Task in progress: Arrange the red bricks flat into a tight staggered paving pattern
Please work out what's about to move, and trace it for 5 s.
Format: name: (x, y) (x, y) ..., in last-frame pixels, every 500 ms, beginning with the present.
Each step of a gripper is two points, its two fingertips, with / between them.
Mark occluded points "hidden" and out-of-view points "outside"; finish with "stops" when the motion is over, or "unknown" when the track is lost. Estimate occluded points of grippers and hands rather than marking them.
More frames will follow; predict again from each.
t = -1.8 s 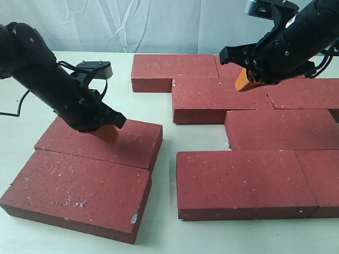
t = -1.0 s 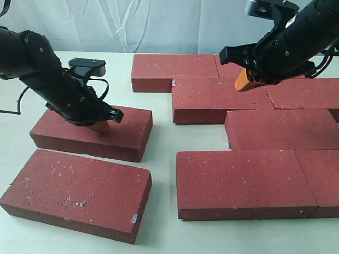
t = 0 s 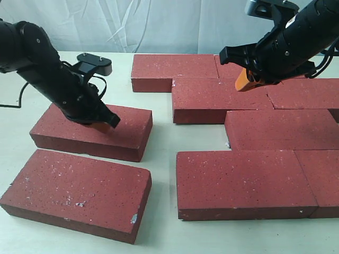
red brick: (95, 129) (68, 113) (58, 109) stops
chipped red brick with white flecks: (81, 193) (81, 193) (81, 193) (81, 193) (81, 193) (81, 193) (81, 193) (79, 189) (82, 186) (88, 186) (96, 178)
robot's left gripper: (108, 127)/(108, 127) (86, 115)/(86, 115) (70, 108)/(71, 108) (63, 72)/(63, 72) (23, 85)/(23, 85) (14, 103)/(14, 103) outside (7, 157)/(8, 157) (19, 168)/(19, 168) (13, 175)/(14, 175) (35, 170)/(35, 170)
robot's right gripper: (238, 88)/(238, 88) (238, 88)/(238, 88) (238, 88)/(238, 88) (237, 92)/(237, 92) (188, 118)/(188, 118) (124, 182)/(124, 182) (102, 241)/(102, 241) (110, 245)/(110, 245) (122, 218)/(122, 218) (122, 218)/(122, 218) (121, 214)/(121, 214)

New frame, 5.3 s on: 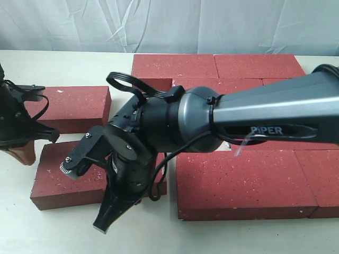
chipped red brick with white flecks: (101, 170) (104, 169) (110, 161) (113, 157) (114, 154) (116, 150) (117, 148) (117, 146) (117, 144) stops
robot's left gripper: (33, 164)/(33, 164) (34, 177)/(35, 177) (49, 157)/(49, 157) (51, 152)/(52, 152) (39, 162)/(40, 162) (56, 159)/(57, 159) (51, 149)/(51, 149) (49, 147)/(49, 147) (59, 146)/(59, 146) (63, 152)/(63, 152) (63, 152)/(63, 152)
robot's right gripper: (128, 200)/(128, 200) (130, 200)/(130, 200) (138, 180)/(138, 180) (137, 174)/(137, 174) (137, 178)/(137, 178) (125, 174)/(125, 174) (124, 177)/(124, 177) (123, 171)/(123, 171) (127, 170)/(127, 170) (132, 173)/(132, 173) (137, 167)/(137, 167)

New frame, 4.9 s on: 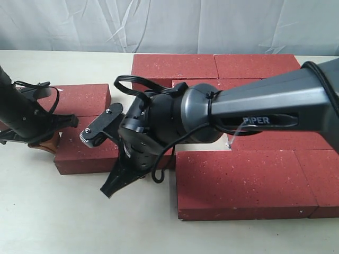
chipped red brick with white flecks: (118, 143) (119, 140) (120, 137) (120, 138) (120, 138) (118, 139) (119, 139) (119, 137) (123, 138) (133, 139) (136, 140)
robot's left gripper: (63, 152)/(63, 152) (64, 151)/(64, 151) (69, 143)/(70, 143) (69, 143)/(69, 143) (66, 145)/(66, 145) (65, 146)/(65, 146) (66, 145)/(66, 145) (68, 144)/(68, 144) (70, 145)/(70, 145) (81, 149)/(82, 149) (81, 149)/(81, 149)
robot's right gripper: (137, 169)/(137, 169) (135, 167)/(135, 167) (128, 159)/(128, 159) (168, 126)/(168, 126) (182, 127)/(182, 127) (177, 138)/(177, 138) (177, 142)/(177, 142) (178, 139)/(178, 139) (182, 140)/(182, 140) (193, 140)/(193, 140) (201, 140)/(201, 140)

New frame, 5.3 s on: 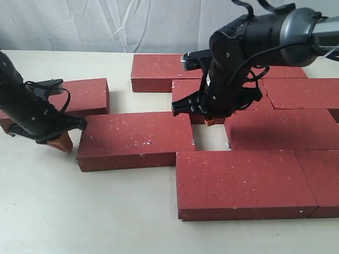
chipped red brick with white flecks: (136, 140) (136, 140) (136, 140) (136, 140) (136, 140) (136, 140) (136, 140) (136, 140) (136, 140) (142, 139) (157, 138)
robot's left gripper: (71, 149)/(71, 149) (66, 138)/(66, 138) (66, 138)/(66, 138) (66, 138)/(66, 138) (66, 138)/(66, 138) (56, 133)/(56, 133) (44, 112)/(44, 112) (46, 125)/(46, 125) (62, 142)/(62, 142) (87, 142)/(87, 142) (104, 144)/(104, 144)
robot's right gripper: (208, 123)/(208, 123) (219, 94)/(219, 94) (268, 46)/(268, 46) (268, 62)/(268, 62) (300, 52)/(300, 52) (298, 52)/(298, 52) (298, 54)/(298, 54) stops

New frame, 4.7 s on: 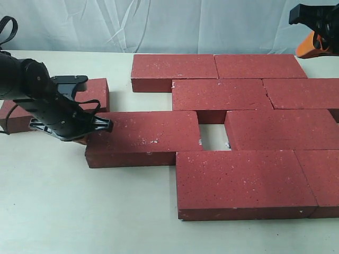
chipped red brick with white flecks: (145, 138) (165, 138) (179, 137) stops
robot's left gripper: (91, 142)/(91, 142) (109, 143)/(110, 143) (124, 142)/(124, 142) (125, 144)/(125, 144) (113, 151)/(113, 151) (83, 118)/(83, 118) (40, 84)/(41, 84) (7, 72)/(8, 72) (20, 97)/(21, 97) (26, 102)/(26, 102) (33, 100)/(33, 100)

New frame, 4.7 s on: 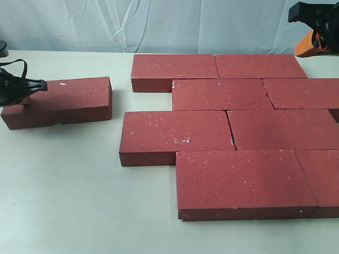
red brick: (59, 102) (61, 101) (63, 101) (64, 101) (63, 101) (63, 101) (63, 101) (63, 101) (64, 100) (65, 99) (78, 99)
robot's left gripper: (27, 101)/(28, 101) (35, 99)/(35, 99) (35, 99)/(35, 99) (34, 98)/(34, 98) (31, 90)/(31, 90) (41, 75)/(41, 75) (50, 75)/(50, 75) (59, 87)/(76, 88) (50, 93)/(67, 92) (53, 97)/(70, 95) (68, 98)/(84, 97)

